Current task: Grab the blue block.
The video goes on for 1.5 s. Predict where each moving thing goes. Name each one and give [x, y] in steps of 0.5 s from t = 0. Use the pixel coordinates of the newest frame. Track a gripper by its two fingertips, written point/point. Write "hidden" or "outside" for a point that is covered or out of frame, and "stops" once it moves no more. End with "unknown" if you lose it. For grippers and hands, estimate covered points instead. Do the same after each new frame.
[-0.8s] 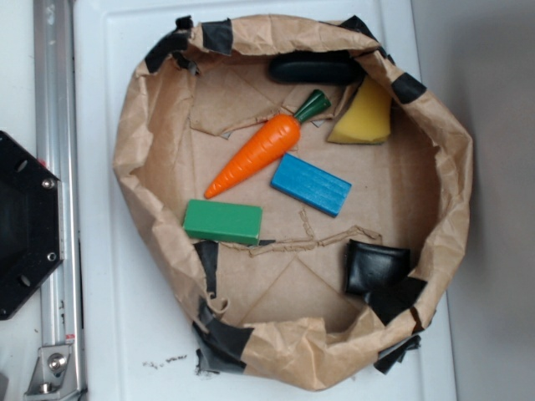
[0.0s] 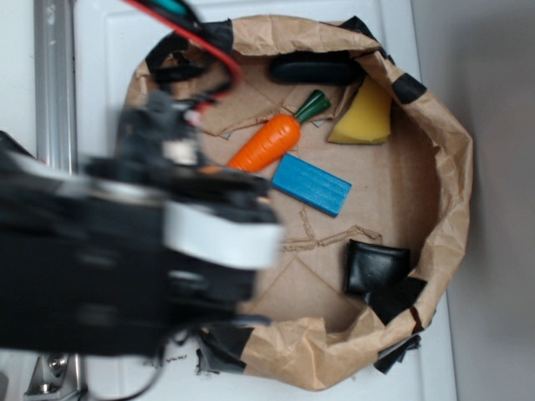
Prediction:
blue block: [311, 185] [311, 185] [304, 194] hidden
robot's right gripper: [110, 168]/[121, 283] [289, 154]/[274, 234] [309, 157]/[287, 226] [308, 202]/[285, 261]

